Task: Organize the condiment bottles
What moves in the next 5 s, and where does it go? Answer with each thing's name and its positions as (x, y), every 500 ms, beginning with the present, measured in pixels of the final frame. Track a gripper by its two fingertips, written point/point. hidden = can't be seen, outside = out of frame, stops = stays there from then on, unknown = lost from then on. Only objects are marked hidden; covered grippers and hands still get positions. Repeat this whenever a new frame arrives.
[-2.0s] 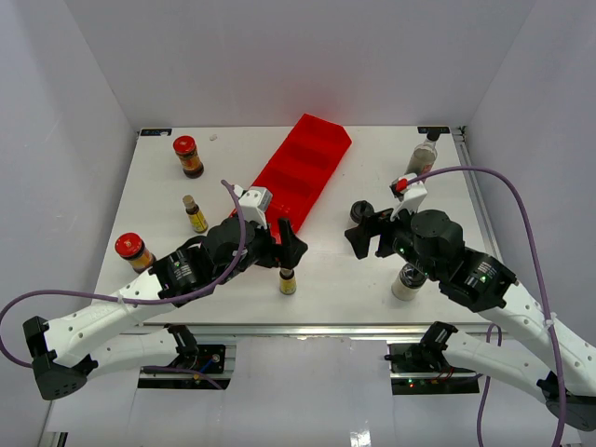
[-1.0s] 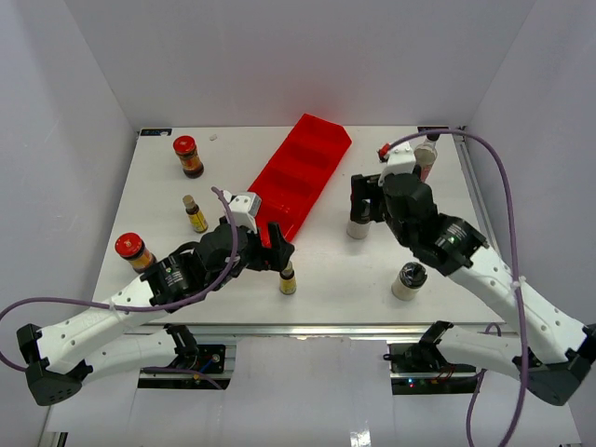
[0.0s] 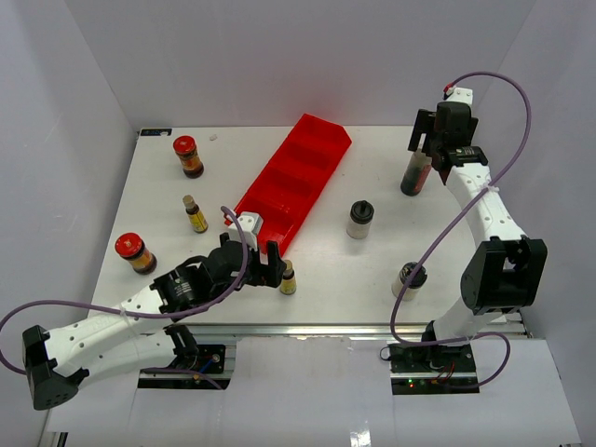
tall glass bottle with dark sauce: (420, 164) (420, 164) (420, 164) (410, 159) (383, 131) (342, 111) (330, 114) (323, 118) (320, 121) stops
robot's right gripper: (419, 140)/(452, 146) (417, 138)/(443, 141) (424, 142)/(436, 143) (416, 139)/(427, 139) (383, 103)/(394, 101) (341, 84)/(351, 81) (325, 91)/(334, 87) (321, 91)/(330, 88) (317, 104)/(326, 101) (313, 102)/(333, 95) (327, 81)/(355, 74)

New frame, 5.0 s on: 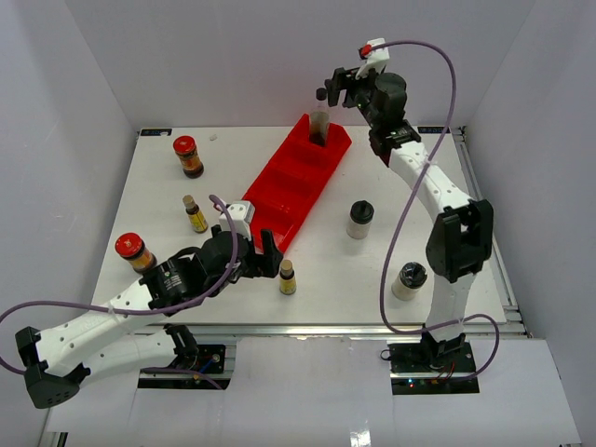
black-capped shaker jar: (360, 219) (360, 219) (360, 219) (360, 219) (360, 219) (359, 213) (335, 170) (310, 156) (300, 153) (295, 155) (293, 157)
robot's left gripper: (250, 250)/(281, 254) (250, 267)/(280, 273) (253, 274)/(282, 279) (248, 274)/(276, 278) (245, 273)/(273, 275) (245, 272)/(272, 274) (244, 271)/(271, 273) (245, 272)/(272, 275) (247, 274)/(274, 277) stops
robot's right gripper: (327, 81)/(355, 74) (364, 168)/(397, 164) (355, 215)/(384, 207) (350, 220)/(377, 212) (350, 218)/(374, 211) (350, 211)/(370, 205) (320, 158)/(341, 149) (298, 150)/(316, 140) (288, 150)/(306, 140) (285, 154)/(302, 144) (280, 152)/(300, 141)

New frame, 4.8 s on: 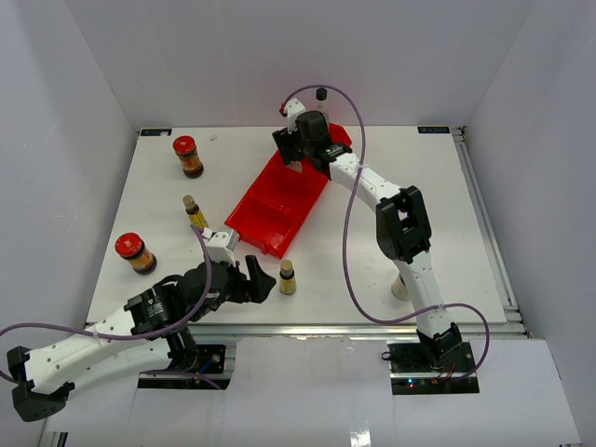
black-capped shaker jar: (409, 281) (409, 281) (409, 281) (409, 281) (409, 281) (408, 280) (380, 225) (340, 171) (317, 153) (311, 156) (310, 161)
robot's right gripper: (281, 152)/(300, 141) (292, 145)/(315, 134) (372, 217)/(403, 220) (399, 245)/(433, 256) (401, 264)/(432, 275) (402, 269)/(425, 278) (382, 247)/(407, 248) (327, 158)/(349, 152) (305, 149)/(325, 140) (300, 154)/(319, 145) (300, 161)/(318, 153)

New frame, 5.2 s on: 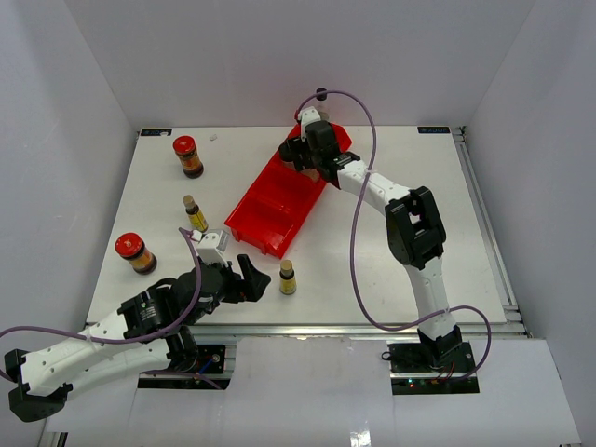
small yellow-label bottle: (288, 277) (288, 277) (288, 277) (288, 277) (289, 277) (293, 273) (297, 245) (286, 183) (276, 172) (276, 178) (277, 181)
robot's left gripper: (242, 276)/(269, 277) (244, 274)/(272, 277) (266, 275)/(296, 280) (269, 272)/(297, 276) (275, 272)/(300, 276) (283, 270)/(298, 272) (300, 236)/(315, 238) (273, 176)/(287, 175) (267, 166)/(280, 165) (268, 174)/(281, 173) (260, 176)/(286, 175)
robot's right gripper: (298, 158)/(320, 149) (304, 154)/(330, 145) (341, 202)/(370, 193) (352, 236)/(379, 226) (351, 238)/(377, 228) (352, 237)/(378, 227) (352, 236)/(379, 226) stops

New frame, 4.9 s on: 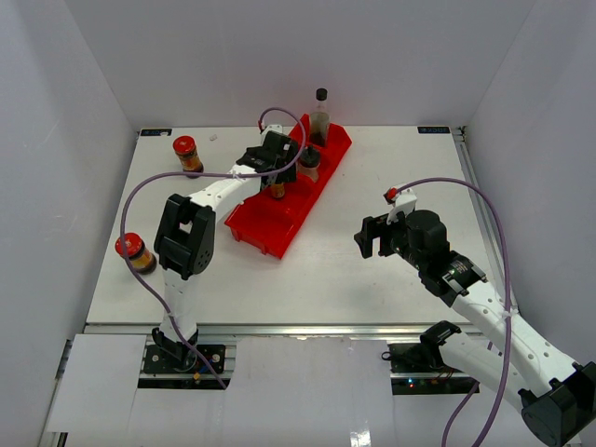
small yellow-label bottle: hidden (196, 214) (196, 214) (196, 214) (196, 214) (196, 214) (218, 207) (247, 192) (283, 181) (300, 186) (302, 185)
robot's left gripper: (261, 176)/(286, 175) (238, 160)/(269, 156) (171, 198)/(198, 184) (180, 214)/(204, 202) (183, 218)/(202, 209) (188, 216)/(200, 210) (206, 212)/(220, 209) (236, 194)/(251, 193) (274, 180)/(288, 182) (295, 187)/(309, 190) (295, 187)/(308, 190)

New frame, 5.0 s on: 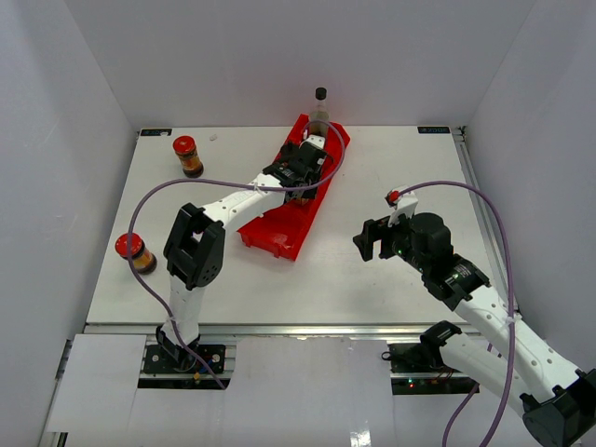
red-lidded sauce jar: (188, 156) (188, 156) (188, 156) hidden (188, 156) (188, 156) (187, 156) (187, 156) (197, 171) (210, 182) (237, 184)
robot's left gripper: (296, 187)/(308, 190) (291, 186)/(312, 191) (286, 188)/(309, 193) (257, 169)/(286, 169) (174, 160)/(200, 148) (176, 161)/(200, 150) (170, 157)/(194, 147) (175, 157)/(195, 150) (178, 161)/(198, 153) (205, 188)/(229, 184) (217, 182)/(243, 179)

